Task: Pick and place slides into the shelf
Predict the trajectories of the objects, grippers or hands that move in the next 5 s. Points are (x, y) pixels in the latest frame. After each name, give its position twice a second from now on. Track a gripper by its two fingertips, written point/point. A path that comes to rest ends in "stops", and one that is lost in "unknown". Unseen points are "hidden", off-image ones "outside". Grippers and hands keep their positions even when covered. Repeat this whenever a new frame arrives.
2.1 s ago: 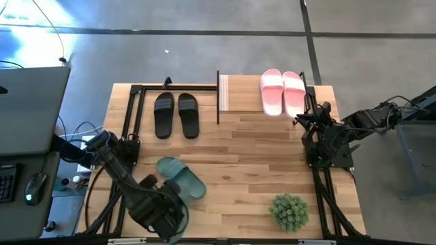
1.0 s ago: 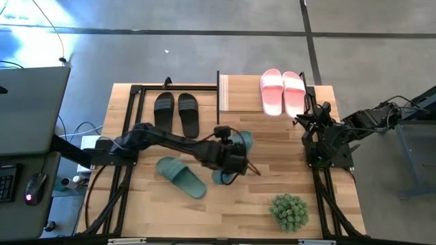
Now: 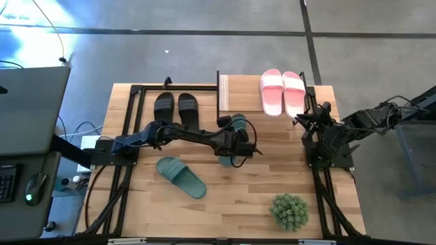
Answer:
green slide sandal: (232, 140) (231, 137) (231, 135) (230, 133) (230, 133) (230, 133) (230, 133) (229, 132) (229, 130) (229, 126) (229, 125)
robot's left gripper: (230, 127)/(230, 127) (227, 125)/(227, 125) (226, 121)/(226, 121) (226, 120)/(227, 123) (226, 121)/(228, 128) (225, 130)/(227, 138) (228, 181)/(226, 186) (232, 176)/(231, 176) (230, 161)/(230, 161) (231, 148)/(231, 148) (233, 156)/(233, 156)

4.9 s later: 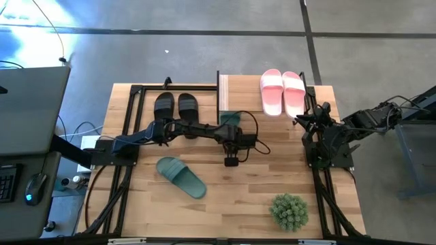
robot's left gripper: (232, 152)/(232, 152) (252, 141)/(252, 141) (247, 132)/(247, 132) (241, 131)/(241, 131) (238, 131)/(238, 131) (243, 136)/(243, 136) (243, 155)/(243, 155) (242, 183)/(242, 183) (245, 213)/(245, 213) (256, 216)/(256, 216) (239, 176)/(239, 176)
robot's right gripper: (294, 119)/(295, 117) (294, 118)/(295, 117) (294, 118)/(295, 117) (294, 118)/(295, 117) (294, 118)/(295, 117) (294, 119)/(295, 117) (279, 133)/(279, 133) (265, 135)/(265, 135) (250, 138)/(250, 138) (248, 136)/(248, 136) (245, 135)/(245, 135)

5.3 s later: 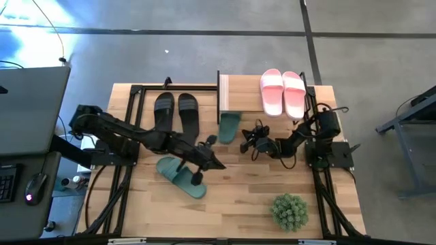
green slide sandal: (230, 121) (229, 121) (228, 120) (227, 119) (227, 119) (227, 119) (227, 118) (227, 117) (226, 114) stops
robot's right gripper: (241, 131)/(241, 131) (236, 127)/(236, 127) (235, 123)/(235, 123) (235, 122)/(235, 122) (236, 132)/(236, 132) (231, 148)/(231, 148) (231, 141)/(231, 141) (232, 136)/(232, 136) (231, 133)/(231, 133) (232, 133)/(232, 133) (232, 141)/(232, 141)

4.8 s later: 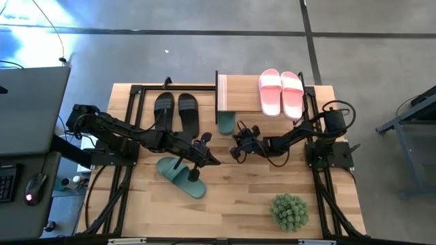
green slide sandal: (181, 178) (181, 178) (181, 178) (181, 178) (181, 178) (181, 178) (181, 178) (181, 178) (181, 178) (181, 178) (201, 168)
robot's left gripper: (221, 165)/(221, 165) (220, 165)/(220, 165) (220, 165)/(220, 165) (221, 173)/(221, 173) (199, 161)/(199, 161) (177, 153)/(177, 153) (177, 167)/(177, 167) (177, 175)/(181, 182) (174, 168)/(178, 175) (174, 168)/(175, 169) (193, 166)/(193, 166)
robot's right gripper: (232, 137)/(232, 137) (239, 140)/(239, 140) (283, 104)/(283, 104) (314, 95)/(314, 95) (315, 104)/(315, 104) stops

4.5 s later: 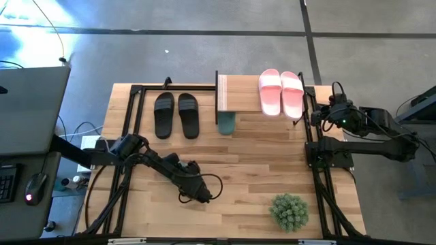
green slide sandal: (181, 178) (201, 168) (222, 158) (242, 148) (246, 140) (245, 138) stops
robot's left gripper: (174, 168)/(175, 169) (193, 166)/(193, 166) (230, 144)/(230, 144) (245, 133)/(245, 133) (249, 129)/(249, 129) (248, 126)/(248, 126) (247, 128)/(247, 128) (246, 124)/(246, 124) (246, 124)/(246, 124) (246, 121)/(245, 127) (246, 125)/(244, 132)

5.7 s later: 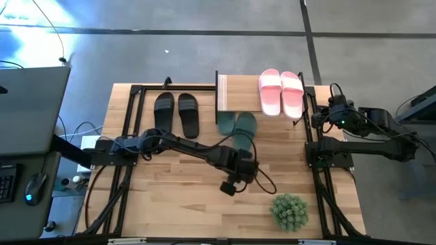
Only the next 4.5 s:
green slide sandal: (243, 137) (243, 135) (245, 127) (247, 120) (248, 117) stops
robot's left gripper: (242, 176)/(241, 176) (237, 164)/(237, 164) (241, 152)/(241, 152) (241, 142)/(241, 142) (242, 138)/(242, 138) (244, 151)/(244, 151) (260, 140)/(260, 140) (247, 145)/(247, 145) (212, 139)/(212, 139) (196, 126)/(196, 126)

